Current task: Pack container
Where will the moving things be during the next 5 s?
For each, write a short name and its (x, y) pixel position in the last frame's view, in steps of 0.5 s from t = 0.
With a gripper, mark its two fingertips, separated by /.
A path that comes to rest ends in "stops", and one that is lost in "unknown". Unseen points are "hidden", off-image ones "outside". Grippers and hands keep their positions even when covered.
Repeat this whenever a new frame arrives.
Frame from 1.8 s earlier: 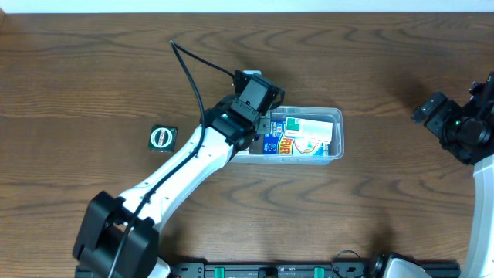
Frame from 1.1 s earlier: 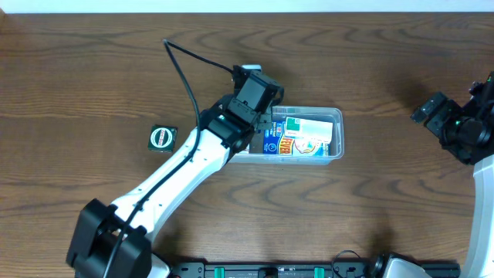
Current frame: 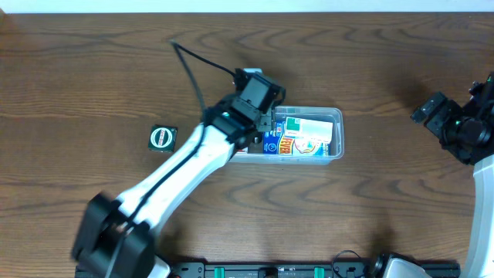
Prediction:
small dark green box with white round label: (163, 138) (163, 138) (162, 138) (161, 138) (162, 139) (163, 140) (163, 141) (164, 144) hidden hidden (236, 137)
left gripper: (248, 127)/(266, 128) (149, 123)/(184, 118) (141, 133)/(177, 133) (145, 137)/(176, 138) (147, 134)/(175, 135) (147, 133)/(176, 134) (147, 139)/(179, 141) (156, 138)/(183, 140) (189, 129)/(216, 131) (212, 124)/(242, 126) (203, 120)/(233, 126)

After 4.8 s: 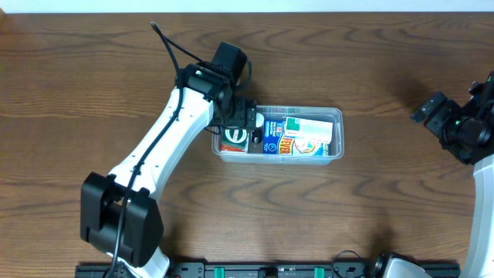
left gripper: (218, 126)/(252, 127) (182, 111)/(206, 125) (146, 97)/(160, 124) (139, 94)/(151, 124) (139, 94)/(151, 124) (139, 94)/(151, 124) (139, 94)/(151, 124) (139, 94)/(151, 124) (139, 94)/(151, 124) (139, 94)/(151, 124) (143, 107)/(153, 128)
right gripper: (415, 118)/(438, 95) (415, 118)/(438, 95) (415, 118)/(438, 95) (415, 118)/(438, 95) (403, 132)/(420, 107) (377, 179)/(386, 157) (364, 202)/(369, 184) (363, 204)/(368, 189) stops

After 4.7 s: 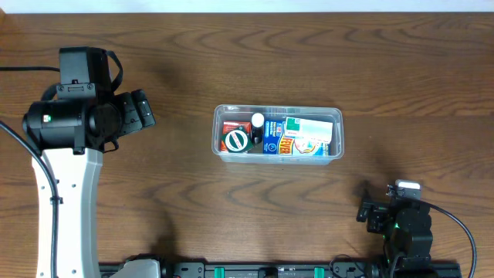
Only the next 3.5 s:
left gripper: (139, 94)/(151, 124) (146, 116)/(154, 131) (156, 154)/(161, 161) (166, 169)/(169, 176) stops

